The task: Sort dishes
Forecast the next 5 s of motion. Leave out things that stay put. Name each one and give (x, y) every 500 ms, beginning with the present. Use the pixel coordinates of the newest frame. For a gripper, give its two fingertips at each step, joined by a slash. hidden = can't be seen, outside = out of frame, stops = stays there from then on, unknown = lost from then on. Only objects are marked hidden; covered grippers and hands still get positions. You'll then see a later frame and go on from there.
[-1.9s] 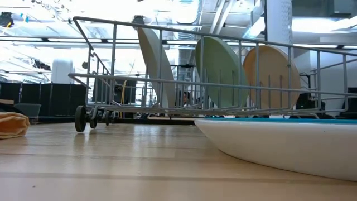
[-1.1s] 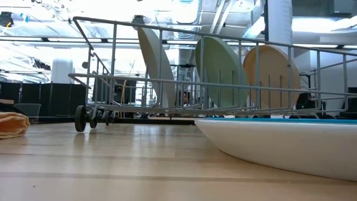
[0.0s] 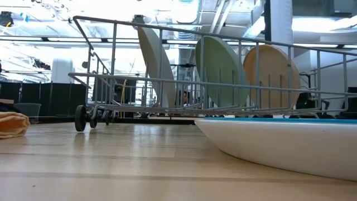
orange patterned plate: hidden hidden hidden hidden hidden hidden hidden (192, 1) (173, 12) (154, 30) (140, 50)
left gripper: outside outside outside outside outside outside outside outside outside (149, 15)/(148, 13) (138, 32)/(142, 30)

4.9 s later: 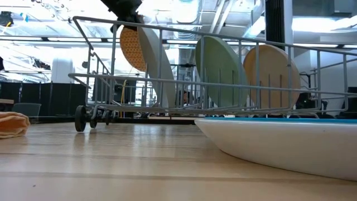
orange patterned plate: (140, 47) (141, 56) (144, 64) (148, 72) (153, 79) (159, 84) stops
left gripper: (138, 31)/(142, 28) (137, 37)/(141, 35) (139, 44)/(143, 42) (141, 51)/(146, 49) (145, 56)/(150, 54) (145, 49)/(156, 46) (140, 25)/(152, 25) outside outside outside outside

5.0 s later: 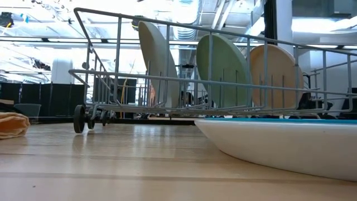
left gripper: outside outside (130, 13)/(86, 17) (131, 30)/(92, 26) (132, 43)/(96, 32) outside (232, 23)/(223, 21) (238, 62)/(231, 60) (214, 101)/(209, 99) (213, 114)/(208, 111) (222, 124)/(217, 121)

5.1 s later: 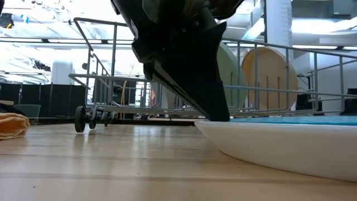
blue patterned plate: (308, 126) (317, 114) (317, 112) (318, 110) (316, 96) (329, 50) hidden hidden hidden hidden hidden
left gripper: (225, 126)/(219, 123) (235, 137)/(229, 133) (236, 138)/(229, 134) (236, 138)/(230, 134) (239, 117)/(232, 114) outside outside outside outside outside outside

